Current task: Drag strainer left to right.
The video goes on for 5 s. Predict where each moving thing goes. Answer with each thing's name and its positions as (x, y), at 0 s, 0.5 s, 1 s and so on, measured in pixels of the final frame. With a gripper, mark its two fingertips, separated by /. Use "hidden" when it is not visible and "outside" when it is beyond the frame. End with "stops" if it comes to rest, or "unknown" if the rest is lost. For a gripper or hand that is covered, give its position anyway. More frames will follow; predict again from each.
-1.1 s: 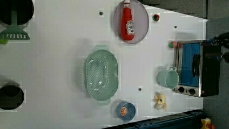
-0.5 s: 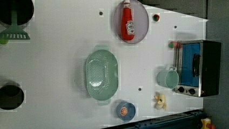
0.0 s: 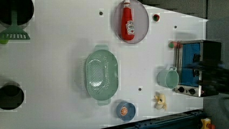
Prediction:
green oval strainer: (102, 75) (102, 75) (102, 75) (102, 75) (102, 75) (105, 74) (108, 73) (116, 72) (126, 72) (136, 71) (143, 71)
black robot gripper: (186, 66)/(198, 83) (135, 71)/(145, 89) (96, 72)/(103, 90) (97, 65)/(101, 83) (100, 62)/(103, 80) (106, 62)/(108, 79) (111, 61)/(113, 78) (119, 61)/(121, 77) (129, 61)/(130, 76) (138, 61)/(139, 76) (144, 61)/(146, 76)

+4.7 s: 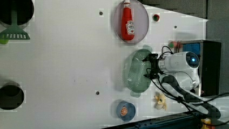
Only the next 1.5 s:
green oval strainer: (141, 71) (145, 71) (150, 72) (155, 73)
black robot gripper: (142, 61)/(143, 75) (146, 62)/(149, 76) (150, 63)/(154, 78) (154, 64)/(159, 79)

